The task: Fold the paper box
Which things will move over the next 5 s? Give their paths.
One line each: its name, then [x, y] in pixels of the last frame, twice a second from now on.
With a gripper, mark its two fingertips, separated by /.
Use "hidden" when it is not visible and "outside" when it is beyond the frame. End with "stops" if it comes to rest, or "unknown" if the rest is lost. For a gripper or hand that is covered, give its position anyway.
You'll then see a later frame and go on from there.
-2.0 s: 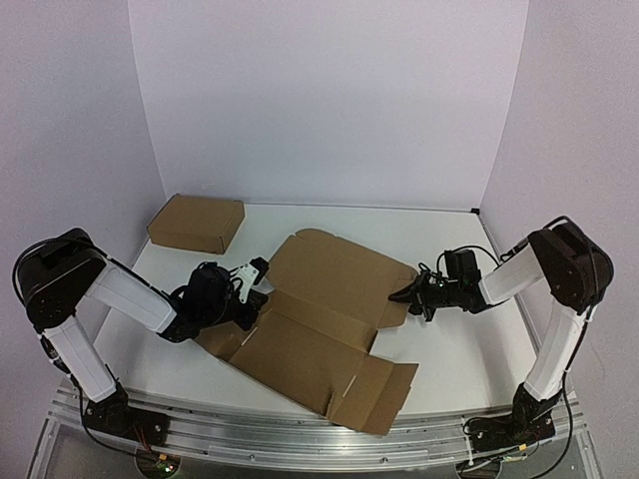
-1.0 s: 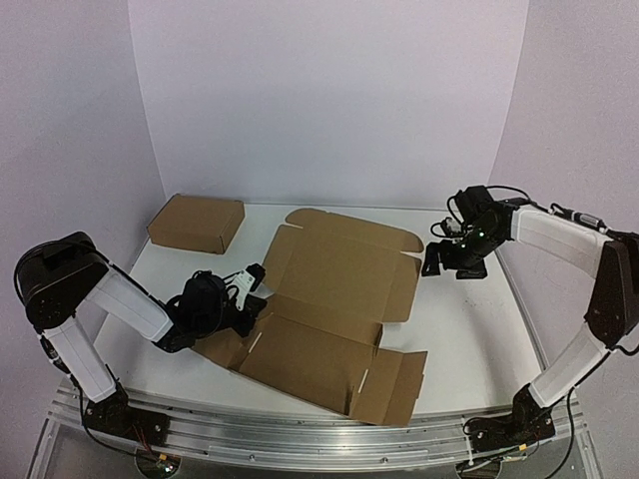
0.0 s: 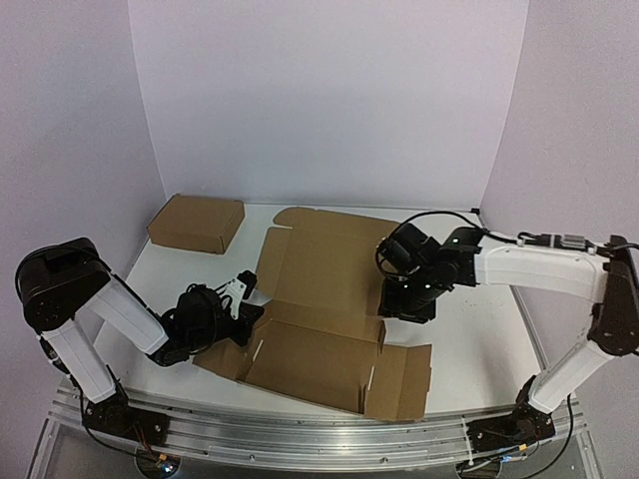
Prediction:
open brown cardboard box: [323, 314] [323, 314] [323, 314] [327, 310] [330, 306] [330, 305] [330, 304] [321, 296] stops
robot's left gripper: [260, 310]/[261, 311] [260, 311]/[261, 311] [260, 310]/[261, 311] [254, 300]/[269, 308] [255, 313]/[267, 321] [271, 297]/[279, 303] [271, 303]/[272, 304] [260, 311]/[261, 311] [257, 315]/[258, 315] stops
robot's right gripper: [381, 311]/[401, 316] [385, 321]/[394, 323] [384, 330]/[385, 331] [384, 331]/[384, 331] [389, 338]/[390, 338] [391, 339]/[391, 339] [390, 340]/[391, 340] [378, 335]/[395, 336] [409, 303]/[434, 316] [437, 368]/[449, 376] [406, 350]/[413, 366]

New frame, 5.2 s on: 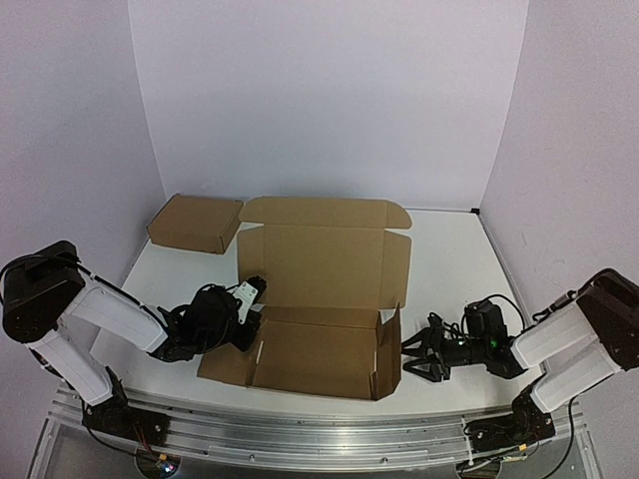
robot's right gripper: [396, 347]/[404, 365] [381, 334]/[393, 351] [362, 332]/[382, 341] [363, 337]/[377, 338] [373, 350]/[381, 349] [370, 359]/[382, 358] [378, 360]/[380, 360] [379, 360]/[380, 360] [380, 362]/[381, 362] [376, 362]/[395, 362] [360, 353]/[387, 354]

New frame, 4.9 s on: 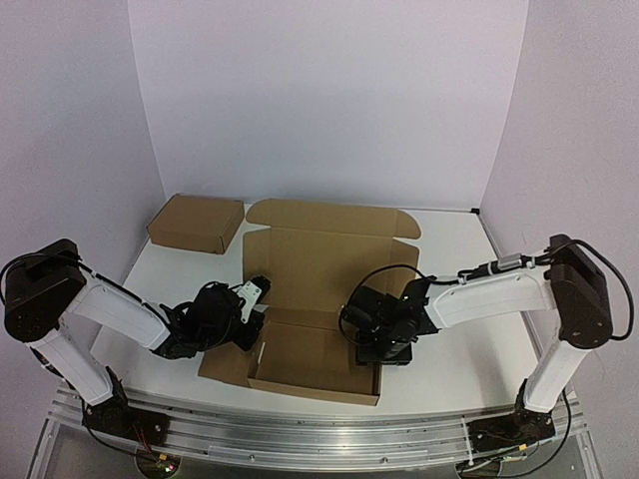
open brown cardboard box: [321, 299] [324, 299] [333, 297] [344, 293] [350, 289] [350, 284] [350, 279] [339, 277] [322, 278] [316, 278] [317, 282]
robot's left gripper: [261, 316]/[261, 316] [261, 316]/[262, 316] [259, 288]/[274, 299] [208, 301]/[237, 306] [212, 315]/[226, 314] [240, 325]/[255, 323] [264, 321]/[278, 320] [263, 318]/[284, 317] [255, 315]/[275, 319] [257, 313]/[258, 314] [257, 311]/[267, 315]
robot's right gripper: [361, 357]/[387, 357] [375, 357]/[384, 358] [389, 355]/[391, 355] [408, 349]/[409, 349] [409, 347]/[410, 347] [407, 343]/[409, 344] [395, 339]/[396, 339] [385, 336]/[386, 336] [371, 337]/[372, 337] [367, 336]/[368, 336] [362, 341]/[363, 341]

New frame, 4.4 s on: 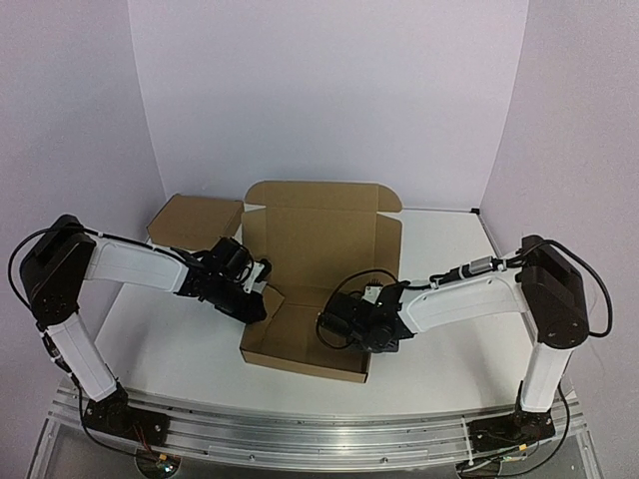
open brown cardboard box: [316, 276] [316, 281] [317, 285] [318, 286] [318, 286] [325, 293] [332, 301] [334, 305] [333, 307] stops
robot's left gripper: [258, 315]/[263, 317] [256, 311]/[269, 316] [256, 310]/[267, 313] [255, 310]/[262, 313] [258, 308]/[265, 311] [263, 312]/[268, 317] [274, 309]/[278, 315] [271, 305]/[281, 327] [267, 285]/[276, 306] [268, 267]/[275, 280] [259, 281]/[268, 292]
robot's right gripper: [368, 335]/[369, 335] [362, 339]/[364, 339] [361, 344]/[362, 344] [360, 345]/[362, 345] [332, 357]/[365, 354] [372, 269]/[409, 271] [368, 237]/[395, 238] [369, 240]/[372, 240] [375, 253]/[376, 253] stops

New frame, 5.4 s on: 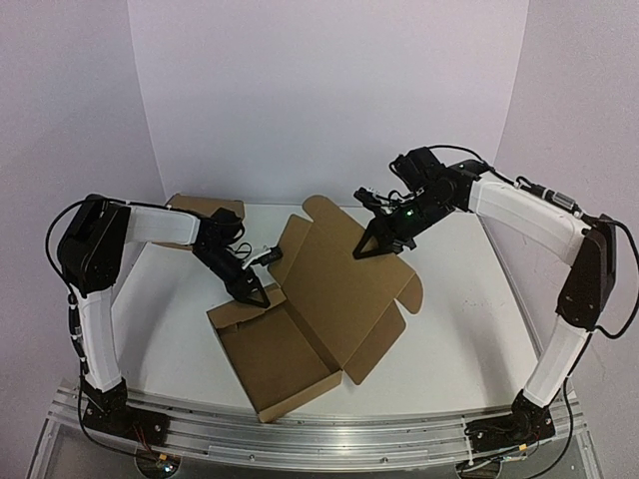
open brown cardboard box: [318, 310] [316, 311] [322, 313] [330, 323] [325, 346] [333, 352] [342, 354] [340, 354] [336, 354] [333, 354] [324, 358]
robot's left gripper: [263, 298]/[268, 306] [265, 300]/[268, 310] [266, 300]/[268, 312] [288, 298]/[288, 309] [305, 308]/[302, 317] [304, 311]/[302, 319] [304, 311]/[303, 318] [302, 312]/[301, 318] [299, 313]/[298, 319] [298, 309]/[292, 329] [264, 292]/[253, 326]
robot's right gripper: [356, 256]/[356, 256] [351, 256]/[351, 256] [353, 257]/[353, 257] [378, 196]/[403, 197] [311, 179]/[325, 177] [313, 254]/[323, 258] [315, 296]/[325, 294] [309, 312]/[317, 304] [301, 312]/[308, 301] [302, 310]/[303, 306] [307, 311]/[308, 308]

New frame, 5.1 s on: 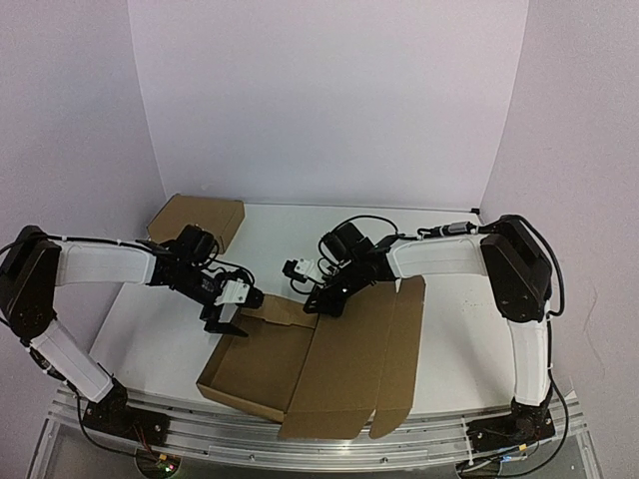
open brown cardboard box: [321, 359] [323, 360] [317, 359] [317, 357] [311, 354] [304, 346] [313, 346] [323, 347] [329, 359] [329, 354] [338, 354]
robot's left gripper: [258, 297]/[247, 335] [259, 279]/[250, 318] [264, 290]/[258, 312] [267, 290]/[265, 302] [267, 294]/[261, 320] [265, 269]/[260, 295] [261, 285]/[257, 308] [266, 291]/[265, 298] [262, 298]/[261, 304] [265, 302]/[264, 310] [271, 303]/[268, 326]
robot's right gripper: [307, 311]/[308, 308] [307, 315]/[309, 309] [300, 317]/[306, 308] [294, 312]/[302, 303] [298, 314]/[300, 311] [300, 309]/[301, 307] [303, 308]/[304, 307] [307, 309]/[308, 306] [303, 326]/[309, 312] [294, 315]/[306, 301] [285, 313]/[288, 308]

